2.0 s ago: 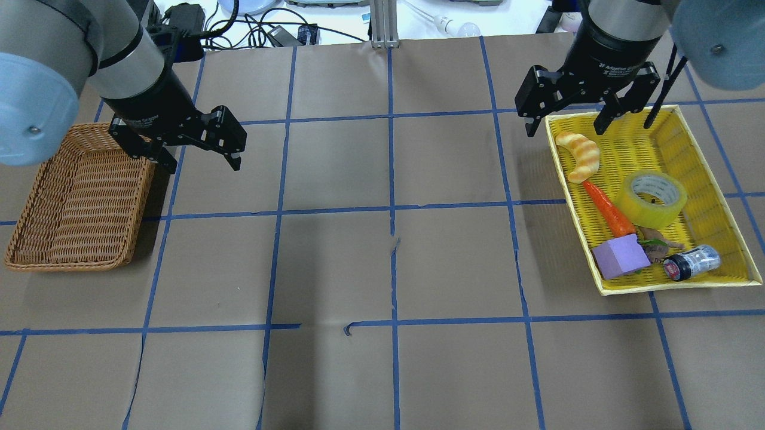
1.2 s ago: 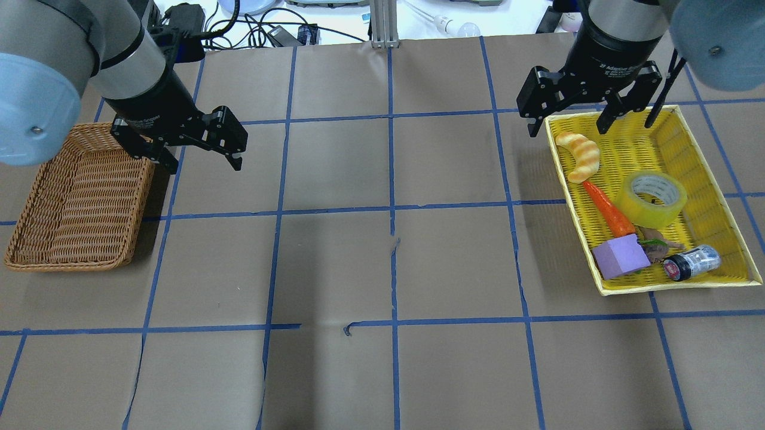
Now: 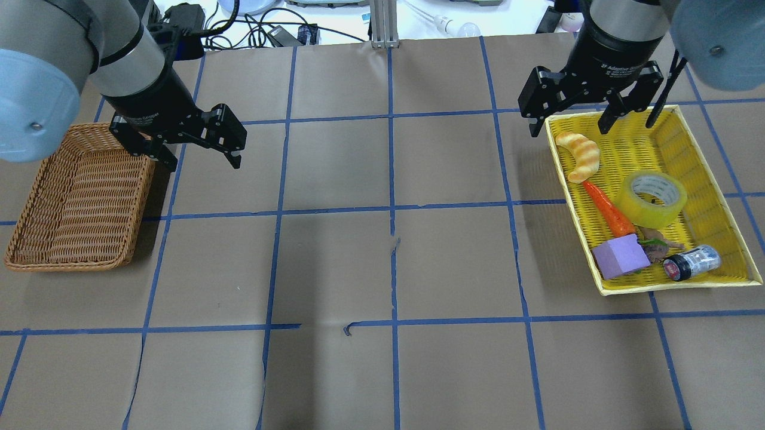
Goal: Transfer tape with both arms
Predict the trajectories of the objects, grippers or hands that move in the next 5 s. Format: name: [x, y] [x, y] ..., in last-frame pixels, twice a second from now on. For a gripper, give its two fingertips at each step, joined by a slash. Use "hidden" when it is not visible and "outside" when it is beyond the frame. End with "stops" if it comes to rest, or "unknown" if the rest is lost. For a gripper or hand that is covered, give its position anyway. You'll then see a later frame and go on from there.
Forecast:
yellow tape roll: [653, 198] [653, 198] [653, 198] [653, 198] [653, 198] [654, 199] [659, 201] [656, 191] [615, 144] [514, 175] [403, 220]
robot's right gripper: [535, 132]/[598, 129] [534, 131]/[597, 129] [561, 126]/[624, 123] [621, 133]/[676, 125] [618, 169]/[661, 156] [620, 194]/[661, 183] [632, 207]/[655, 202] [644, 191]/[654, 189] [596, 138]/[607, 137] [460, 157]/[471, 158] [365, 209]/[376, 211]

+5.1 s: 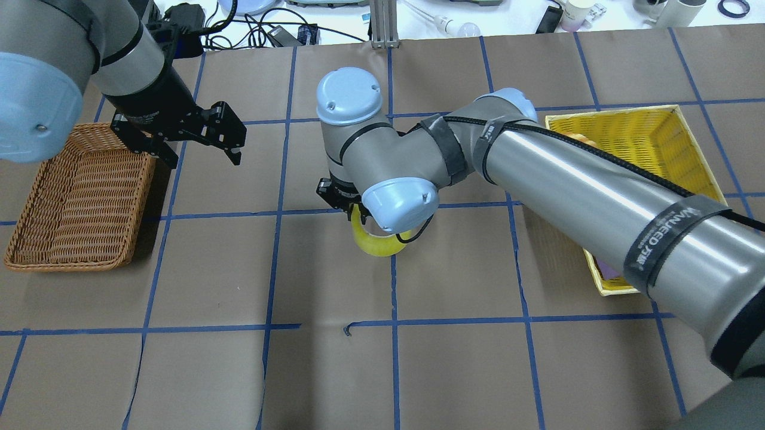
yellow tape roll: [382, 228] [372, 236] [362, 244] [359, 246] [359, 246] [359, 246] [359, 246] [359, 246] [359, 246] [350, 238] [310, 212]
robot's left gripper: [178, 163]/[236, 159] [178, 164]/[236, 160] [181, 165]/[238, 162] [213, 181]/[267, 177] [261, 187]/[310, 181] [306, 196]/[350, 189] [325, 225]/[367, 222] [319, 230]/[360, 228] [321, 237]/[352, 235] [327, 244]/[336, 244] [266, 205]/[276, 205]
robot's right gripper: [356, 216]/[366, 218] [334, 237]/[345, 240] [327, 207]/[361, 217] [411, 150]/[459, 163] [518, 143]/[576, 141] [543, 139]/[604, 136] [528, 140]/[589, 140] [528, 138]/[589, 138] [529, 137]/[591, 136] [529, 137]/[591, 136] [539, 138]/[602, 135]

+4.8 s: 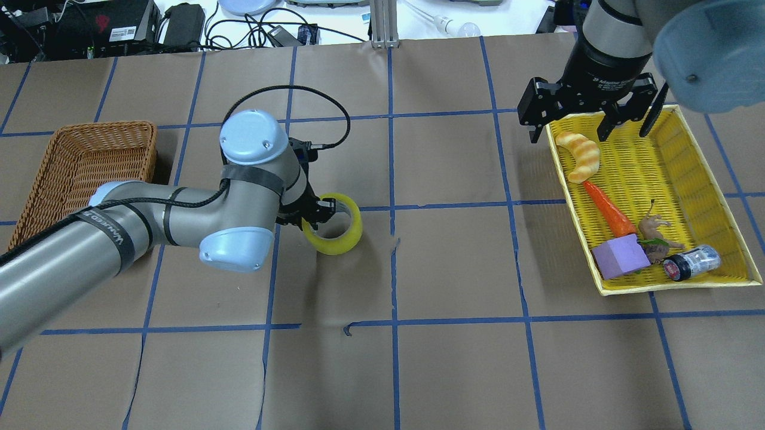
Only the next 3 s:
yellow tape roll: [331, 223] [265, 201] [99, 209] [72, 205] [85, 208] stops
robot's left gripper: [303, 225]/[313, 225] [186, 187]/[196, 187] [72, 205]/[82, 206] [40, 200]/[50, 202] [54, 198]/[75, 201] [53, 168]/[95, 172] [81, 143]/[128, 136]

